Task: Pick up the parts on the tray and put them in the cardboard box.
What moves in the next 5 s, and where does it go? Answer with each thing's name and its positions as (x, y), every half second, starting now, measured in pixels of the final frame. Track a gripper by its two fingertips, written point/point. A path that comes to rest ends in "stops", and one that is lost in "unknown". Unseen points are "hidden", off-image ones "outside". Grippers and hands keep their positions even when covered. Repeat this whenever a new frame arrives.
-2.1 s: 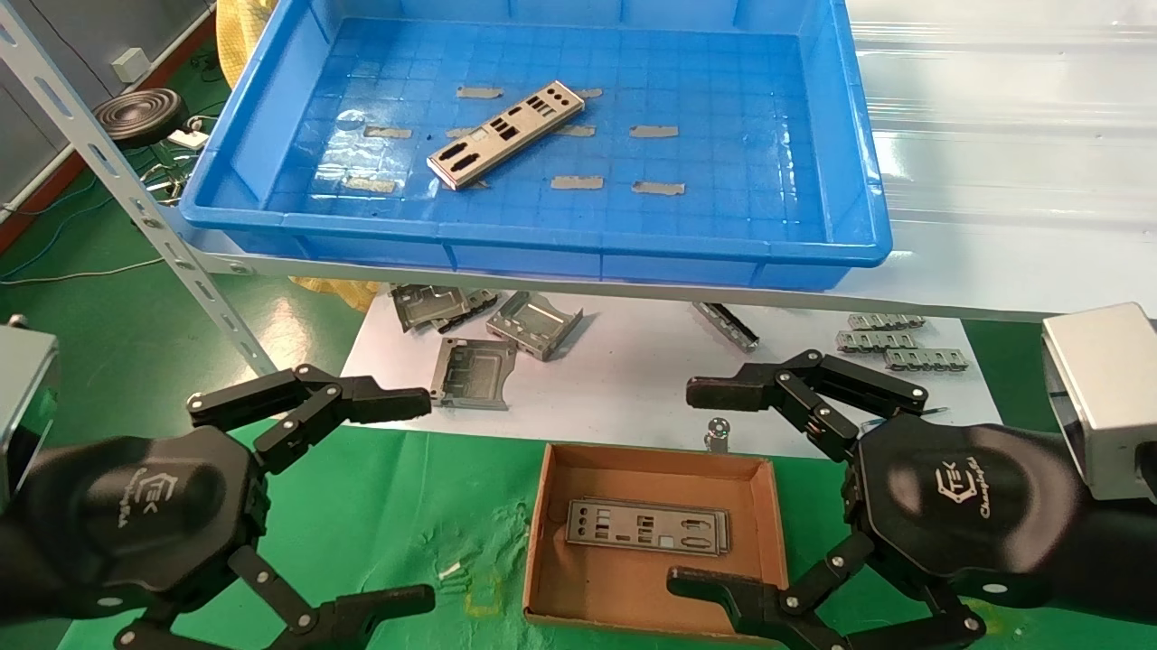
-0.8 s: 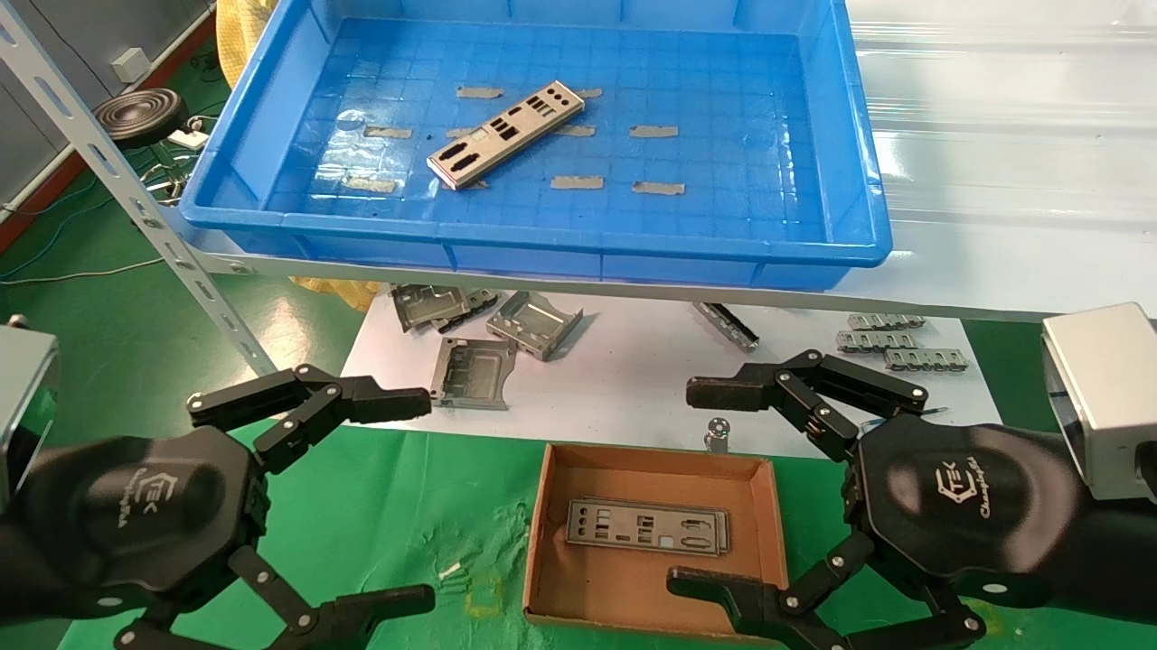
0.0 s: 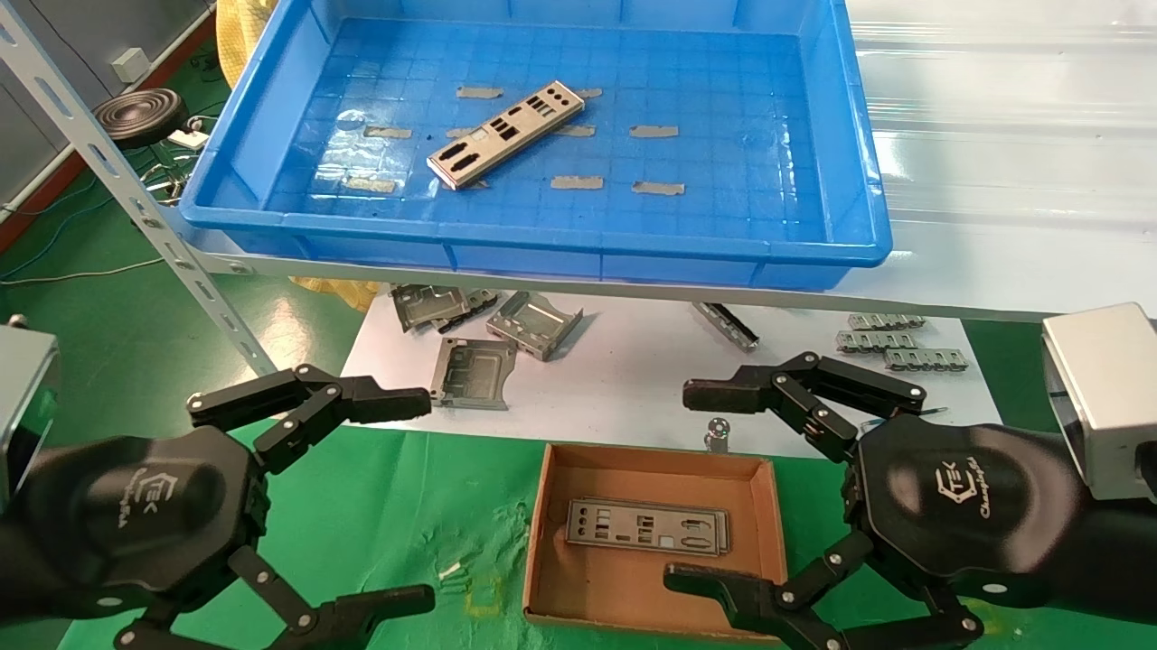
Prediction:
robot's left gripper: (407, 581)/(406, 423) (407, 581)/(406, 423) (407, 581)/(406, 423) (407, 581)/(406, 423) (407, 581)/(406, 423) (407, 581)/(406, 423) (419, 540)/(415, 388) (520, 236)/(486, 138) (562, 104)/(512, 45) (555, 128)/(505, 74) (555, 142)/(506, 91)
robot's right gripper: (740, 565)/(743, 417) (729, 548)/(733, 427) (715, 511)/(718, 453) (712, 488)/(712, 473) (712, 484)/(712, 477) (712, 484)/(712, 477) (712, 484)/(712, 477) (712, 485)/(712, 476) (713, 502)/(715, 460) (724, 537)/(728, 434) (738, 562)/(742, 419)

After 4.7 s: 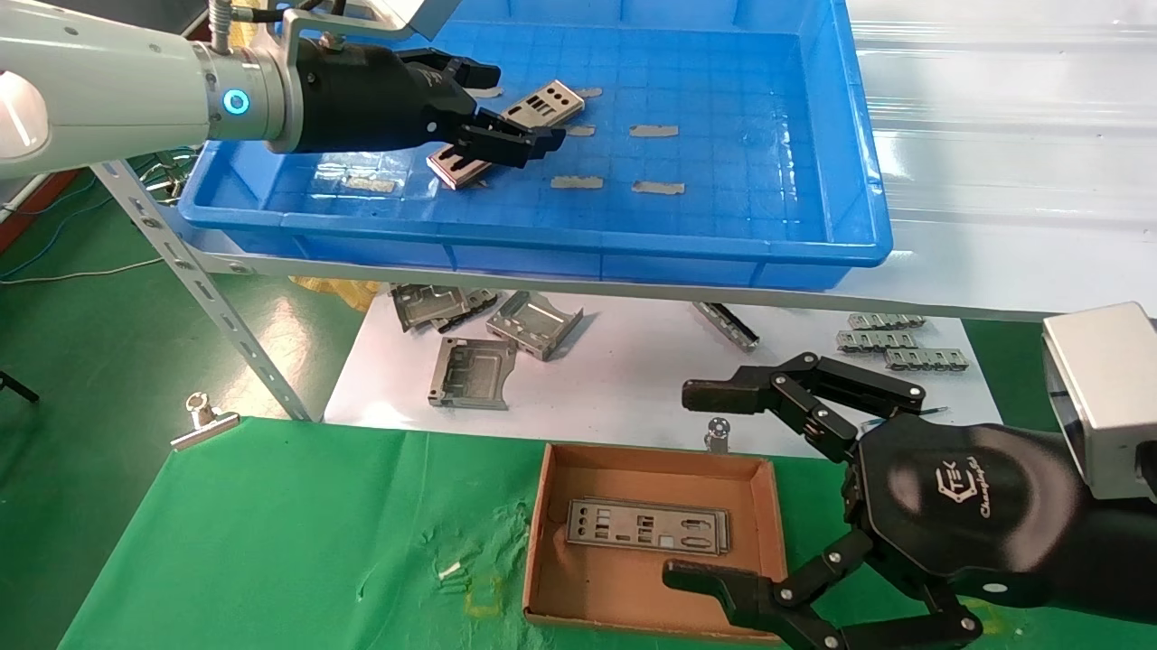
metal I/O shield plate: (506, 132) (506, 132) (508, 133) (513, 135) (503, 83) (532, 128) (565, 244) (609, 432) (653, 489) (650, 497) (640, 494)
robot's left gripper: (556, 138)/(507, 85) (555, 141)/(506, 93) (557, 134)/(519, 98) (556, 124)/(535, 103) (545, 72)/(525, 54) (562, 57)/(544, 33) (574, 232)/(570, 193) (621, 432)/(623, 397) (684, 512)/(685, 481) (679, 517)/(680, 487) (677, 520)/(677, 481)

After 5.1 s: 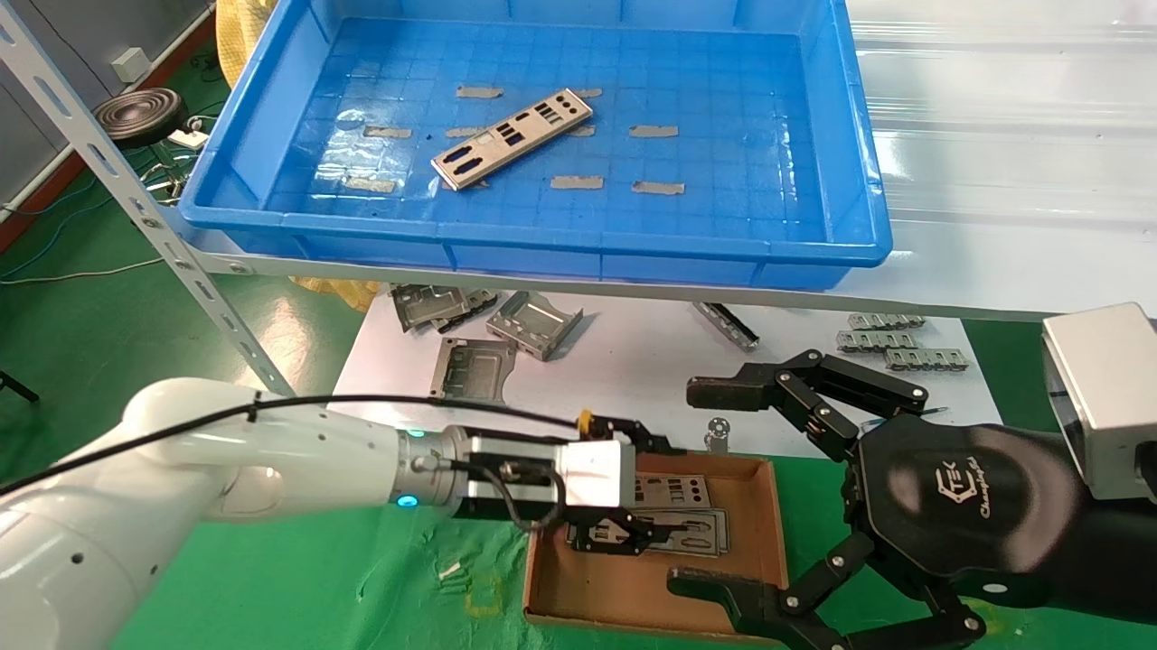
robot's left gripper: (678, 519)/(679, 476) (681, 536)/(673, 454) (663, 540)/(651, 439) (623, 518)/(607, 415) (558, 503)/(542, 394) (485, 515)/(474, 391) (417, 569)/(414, 417) (401, 590)/(401, 428) (405, 583)/(405, 425) stops

